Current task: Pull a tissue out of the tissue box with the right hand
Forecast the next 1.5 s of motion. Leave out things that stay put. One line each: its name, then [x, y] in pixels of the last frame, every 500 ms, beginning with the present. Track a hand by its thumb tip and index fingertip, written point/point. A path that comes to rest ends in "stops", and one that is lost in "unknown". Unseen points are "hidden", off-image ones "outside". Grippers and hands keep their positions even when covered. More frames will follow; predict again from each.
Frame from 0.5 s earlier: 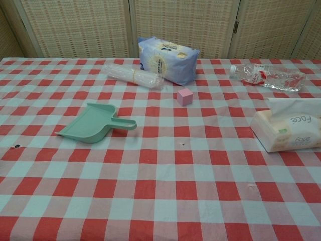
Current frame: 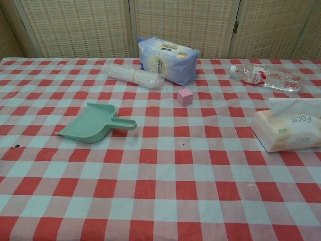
white tissue sheet: [296, 108] [296, 108] [296, 107] [294, 73]
right robot hand: outside [313, 104]/[294, 73] [303, 100]/[301, 92] [309, 49]/[311, 46]

